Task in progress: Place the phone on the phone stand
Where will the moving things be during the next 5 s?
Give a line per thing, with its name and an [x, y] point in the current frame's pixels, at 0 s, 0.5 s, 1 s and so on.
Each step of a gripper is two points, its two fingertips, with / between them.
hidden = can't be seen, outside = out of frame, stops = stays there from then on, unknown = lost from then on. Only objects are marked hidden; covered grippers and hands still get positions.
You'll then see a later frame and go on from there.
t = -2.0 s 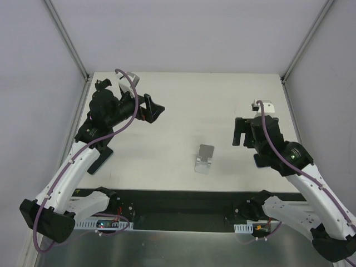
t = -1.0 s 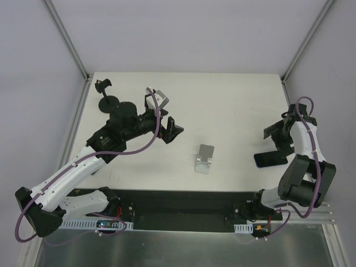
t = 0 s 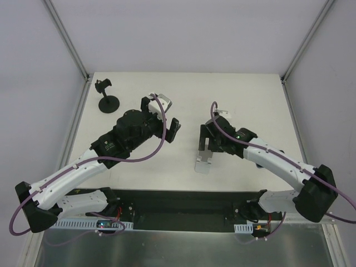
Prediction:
silver folding phone stand: [204, 159] [197, 157] [197, 157] [205, 149] [236, 128] [254, 113] [257, 113] [257, 110] stops
robot's left gripper: [162, 110]/[181, 124] [162, 110]/[181, 124] [165, 112]/[182, 126] [165, 112]/[183, 126] [166, 113]/[184, 128] [170, 119]/[186, 136] stops
robot's right gripper: [201, 145]/[221, 147] [199, 147]/[218, 151] [204, 148]/[212, 147] [202, 146]/[202, 146] [252, 113]/[252, 113] [265, 104]/[265, 104] [268, 106]/[268, 106] [267, 103]/[267, 103] [266, 105]/[282, 112] [268, 145]/[278, 161] [267, 152]/[273, 169]

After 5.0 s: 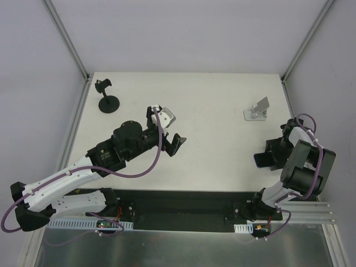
black phone with blue edge: [270, 159] [270, 159] [259, 155] [231, 148] [214, 146] [209, 141] [204, 139] [204, 144] [216, 137] [253, 113] [268, 100]
robot's left gripper: [170, 119]/[186, 137] [170, 119]/[186, 137] [172, 120]/[188, 138] [180, 128]/[194, 143] [187, 144]/[201, 148] [200, 146]/[205, 147] [200, 144]/[201, 144] [197, 147]/[197, 147] [184, 135]/[192, 138] [174, 134]/[187, 138] [176, 136]/[189, 142]
robot's right gripper: [267, 152]/[273, 169] [268, 154]/[272, 166] [254, 150]/[262, 161] [225, 143]/[235, 152] [209, 142]/[218, 151] [205, 137]/[211, 146] [210, 133]/[219, 139] [214, 140]/[216, 138] [220, 127]/[221, 127] [272, 96]/[274, 96] [274, 95]/[275, 96]

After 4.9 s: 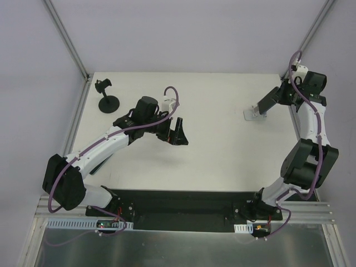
black round-base phone stand: [107, 98] [107, 98] [107, 98] [107, 98] [107, 98] [107, 98] [107, 98] [107, 98] [121, 105] [187, 141] [195, 144]
robot's left gripper: [176, 136]/[189, 142] [177, 137]/[189, 142] [177, 138]/[189, 143] [177, 137]/[189, 143] [177, 137]/[189, 143] [152, 124]/[169, 121] [95, 97]/[108, 90] [97, 89]/[104, 87] [111, 93]/[113, 92] [172, 126]/[174, 128] [189, 129]/[190, 130]
robot's right gripper: [273, 97]/[275, 97] [271, 95]/[272, 95] [269, 99]/[270, 99] [267, 99]/[270, 100] [267, 97]/[284, 102] [239, 104]/[259, 107] [204, 143]/[219, 138] [203, 144]/[218, 137] [203, 145]/[218, 138] [204, 147]/[218, 141] [202, 147]/[215, 141]

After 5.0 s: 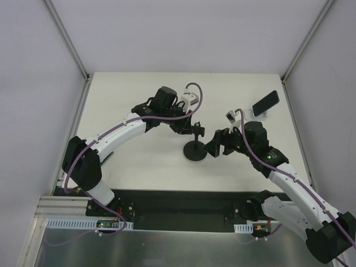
black phone with teal edge: [98, 160] [98, 160] [98, 160] [98, 160] [98, 160] [100, 161] [111, 161] [115, 161] [117, 161] [120, 160] [134, 145]
robot's left gripper: [192, 130]/[193, 132] [193, 132]/[195, 134] [180, 124]/[192, 138] [97, 137]/[113, 125] [79, 154]/[87, 136] [88, 161]/[95, 143] [107, 166]/[116, 149] [109, 166]/[124, 153] [112, 164]/[124, 154] [116, 162]/[125, 155] [130, 141]/[138, 133]
robot's right gripper: [203, 147]/[216, 141] [207, 148]/[221, 142] [207, 149]/[221, 144] [208, 150]/[221, 144] [210, 152]/[224, 145] [210, 152]/[224, 145] [209, 152]/[223, 145] [209, 151]/[223, 145] [210, 151]/[224, 145] [211, 151]/[225, 145] [193, 149]/[206, 139]

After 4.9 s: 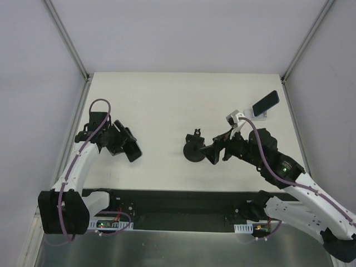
black phone with teal edge: [130, 147] [156, 131] [166, 128] [177, 128] [188, 133] [191, 137] [177, 133] [167, 131] [167, 134] [169, 135] [173, 136]
robot's left gripper: [127, 148]/[136, 139] [154, 130]/[163, 123] [166, 133]/[176, 128] [170, 130]/[181, 126] [183, 122]/[188, 125] [195, 124]/[195, 125] [185, 119]/[186, 119] [168, 117]/[169, 117] [171, 123]/[172, 123] [175, 123]/[175, 123] [176, 122]/[176, 122]
robot's right gripper: [200, 149]/[212, 139] [167, 150]/[177, 142] [169, 141]/[174, 138] [177, 138]/[178, 138] [195, 145]/[195, 144] [194, 148]/[194, 147] [199, 142]/[211, 136] [201, 148]/[210, 146] [201, 145]/[208, 143] [199, 144]/[206, 142] [197, 144]/[204, 142]

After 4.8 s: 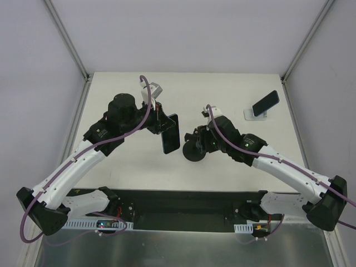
black round-base phone stand: [194, 146] [193, 148] [191, 150] [189, 155] [189, 155] [188, 154] [186, 154] [185, 152] [183, 147] [181, 144] [180, 147]
black phone with teal edge: [170, 134] [177, 137] [187, 143] [201, 151] [200, 151] [194, 148] [193, 148] [189, 144] [185, 138] [182, 134] [178, 140]
robot's left gripper: [175, 122]/[176, 122] [177, 123]/[178, 123] [195, 136]/[196, 137] [210, 150]/[210, 150] [207, 145]/[207, 146] [201, 141]/[201, 141] [198, 140]/[198, 140] [193, 134]/[193, 135] [178, 123]/[179, 124] [189, 127]/[190, 127] [181, 130]/[181, 130]
robot's right gripper: [197, 144]/[205, 141] [202, 142]/[203, 142] [201, 143]/[202, 143] [199, 146]/[199, 146] [199, 144]/[199, 144] [198, 144]/[198, 144] [197, 144]/[197, 144] [197, 142]/[197, 141] [191, 144]/[191, 144] [214, 133]/[214, 133] [194, 145]/[205, 138]

